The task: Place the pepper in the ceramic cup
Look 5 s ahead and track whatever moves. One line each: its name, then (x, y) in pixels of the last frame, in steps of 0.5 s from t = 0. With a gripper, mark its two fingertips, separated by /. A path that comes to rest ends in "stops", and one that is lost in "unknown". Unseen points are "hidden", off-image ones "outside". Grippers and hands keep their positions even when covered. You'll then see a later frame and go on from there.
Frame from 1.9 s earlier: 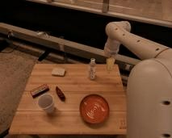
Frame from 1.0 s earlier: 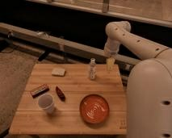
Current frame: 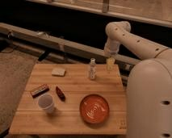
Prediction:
robot's right gripper: (108, 72)/(103, 58) (109, 75)/(102, 60) (106, 81)/(95, 66) (95, 82)/(80, 70) (91, 83)/(75, 72) (92, 83)/(75, 72) (86, 80)/(67, 74) (76, 80)/(55, 80) (71, 84)/(51, 85) (68, 87)/(49, 90) (66, 90)/(47, 93)

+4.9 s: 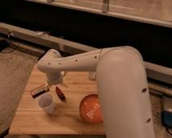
dark red pepper: (60, 94) (60, 94) (60, 94) (60, 94) (59, 94) (58, 95) (59, 90) (60, 86) (60, 83) (55, 87) (49, 93)
robot's right gripper: (66, 89)/(47, 93) (65, 91)/(47, 95) (65, 92)/(47, 97) (65, 93)/(47, 97) (65, 93)/(48, 96) (60, 94)/(52, 96) (58, 92)/(57, 92) (61, 82)/(60, 82) (62, 78)/(61, 77) (55, 84)/(54, 84) (48, 89)/(47, 89)

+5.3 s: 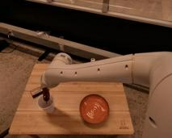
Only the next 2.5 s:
dark red pepper: (46, 94) (43, 94) (43, 94) (44, 95) (45, 98) (47, 104)
robot's right gripper: (45, 90)/(43, 90) (41, 90)/(40, 90) (43, 90)/(38, 90) (51, 90)/(33, 91) (53, 90)/(32, 91) (54, 89)/(33, 90)

